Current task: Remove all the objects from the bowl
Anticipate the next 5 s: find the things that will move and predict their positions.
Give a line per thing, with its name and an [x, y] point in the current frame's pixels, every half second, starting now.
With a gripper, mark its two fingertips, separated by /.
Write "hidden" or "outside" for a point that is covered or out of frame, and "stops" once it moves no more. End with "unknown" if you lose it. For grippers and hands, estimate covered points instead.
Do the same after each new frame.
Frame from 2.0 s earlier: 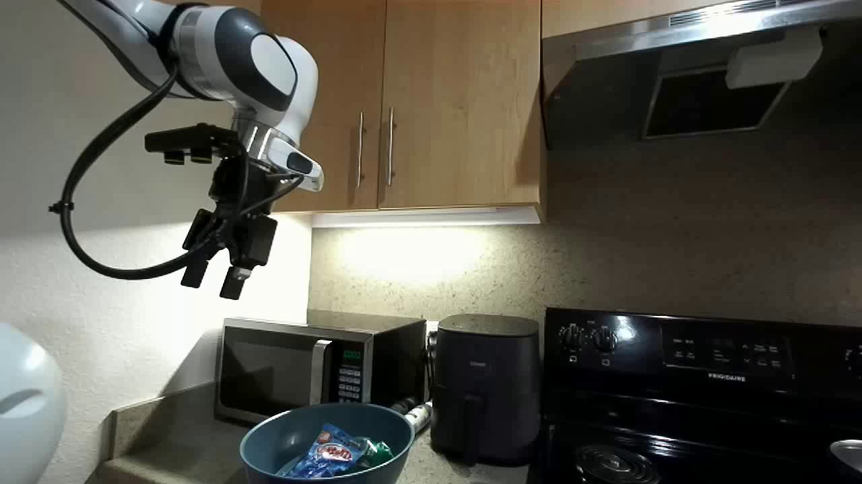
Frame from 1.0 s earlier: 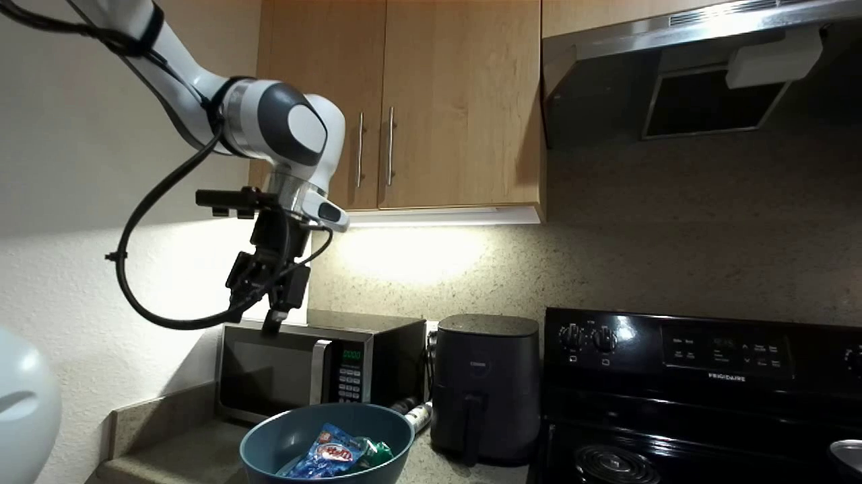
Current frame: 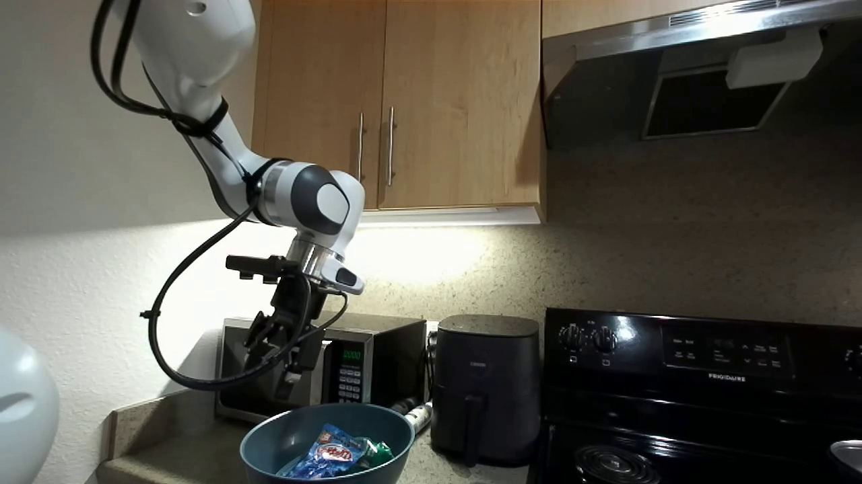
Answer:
blue snack packet: [325, 454] [325, 454] [322, 456] [319, 458] [320, 444] [323, 418] [340, 396] [352, 393] [390, 403] [440, 422] [473, 456]
gripper: [279, 399]/[248, 383] [306, 422]/[277, 404] [332, 448]/[304, 430] [340, 475]/[321, 463] [333, 460]/[329, 457] [342, 423]/[341, 421] [361, 397]/[360, 396] [382, 399]/[381, 397] [392, 399]/[391, 398] [467, 416]/[466, 415] [489, 445]/[489, 442]

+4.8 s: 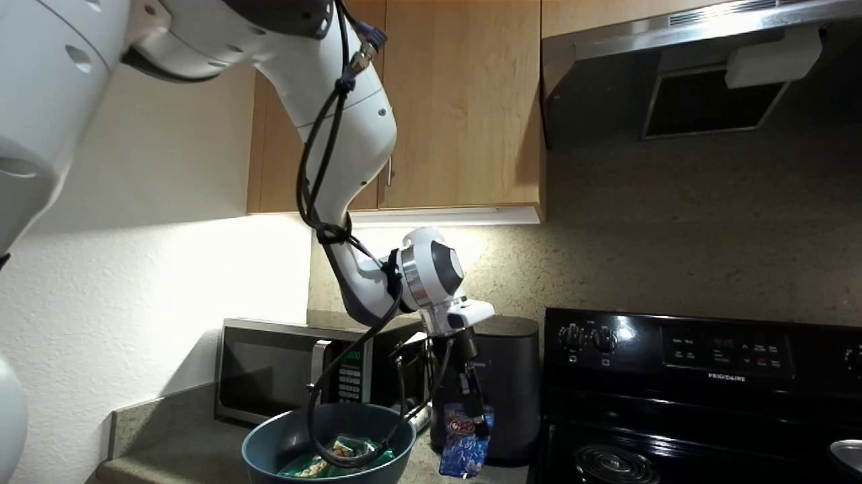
blue snack packet: [466, 441] [484, 479] stops
green snack bag: [342, 458] [342, 458] [342, 458] [342, 458] [342, 458] [343, 458] [344, 456] [346, 454] [366, 436] [404, 404] [427, 393]
gripper: [486, 435]/[486, 434] [489, 448]/[490, 439] [428, 411]/[432, 399] [366, 393]/[368, 383] [352, 437]/[350, 428] [357, 443]/[354, 432] [357, 464]/[357, 450] [359, 460]/[360, 453] [372, 422]/[373, 420] [402, 391]/[404, 388] [434, 388]/[438, 385]

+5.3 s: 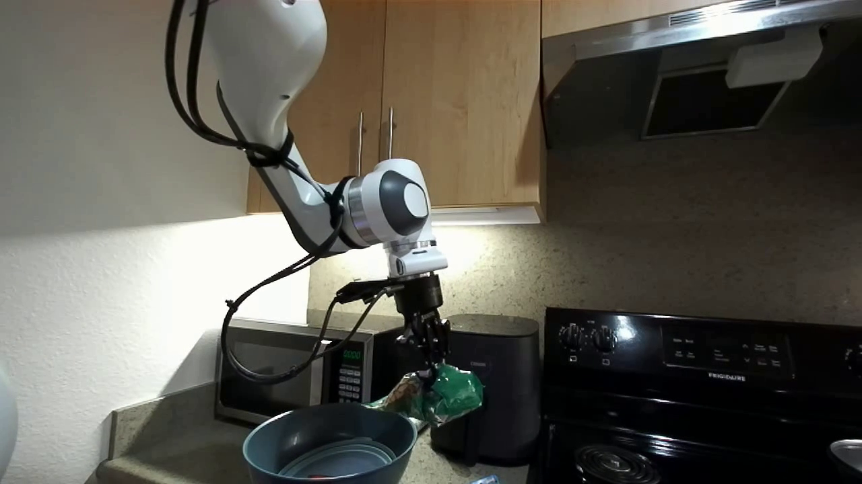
green snack bag: [432, 397] [464, 427] [477, 461] [470, 481] stops
gripper: [434, 391]/[437, 388] [469, 424]/[473, 421] [476, 453]/[480, 450] [473, 450]/[491, 437] [434, 401]/[463, 384] [389, 367]/[413, 358] [371, 376]/[391, 368] [318, 424]/[328, 416] [317, 436]/[324, 427] [318, 436]/[324, 427] [327, 442]/[329, 433]

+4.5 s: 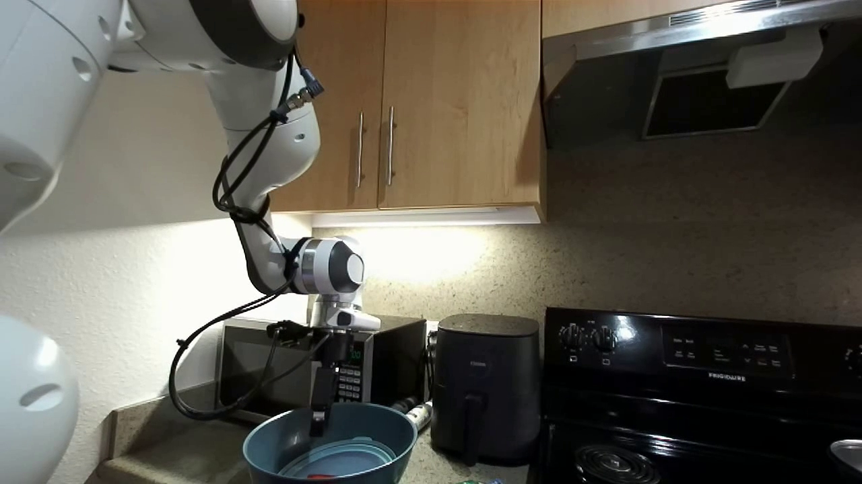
red snack packet: [319, 479] [316, 480] [314, 481] [305, 482] [303, 480] [329, 462] [349, 421] [351, 419] [368, 416] [387, 414] [390, 412]
gripper: [318, 436]/[324, 427] [328, 444]/[330, 435] [309, 477]/[310, 471] outside outside [320, 455]/[320, 455] [341, 409]/[342, 409] [334, 408]/[334, 408] [369, 406]/[369, 406] [384, 402]/[385, 402] [388, 398]/[388, 398]

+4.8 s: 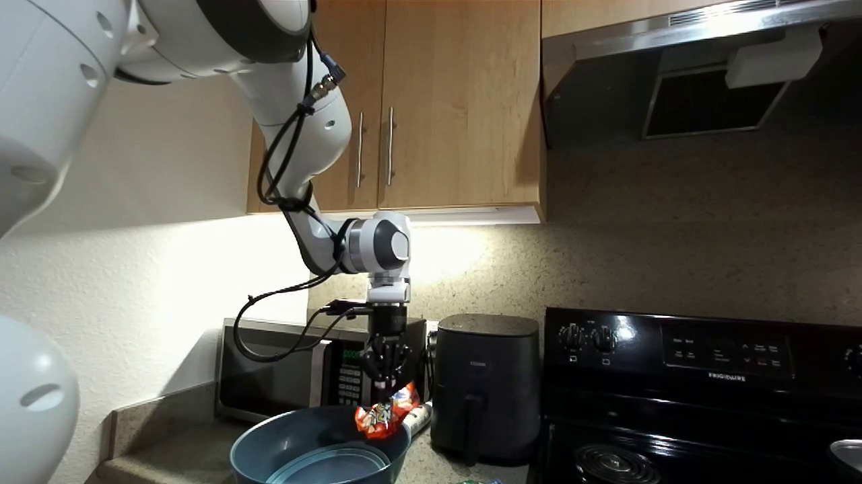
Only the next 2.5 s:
red snack packet: [387, 413] [395, 411] [403, 410] [414, 409] [419, 410] [442, 428]
gripper: [386, 401]/[386, 401] [387, 398]/[387, 398] [387, 400]/[388, 399] [422, 395]/[422, 395] [426, 396]/[427, 396] [440, 394]/[445, 393]

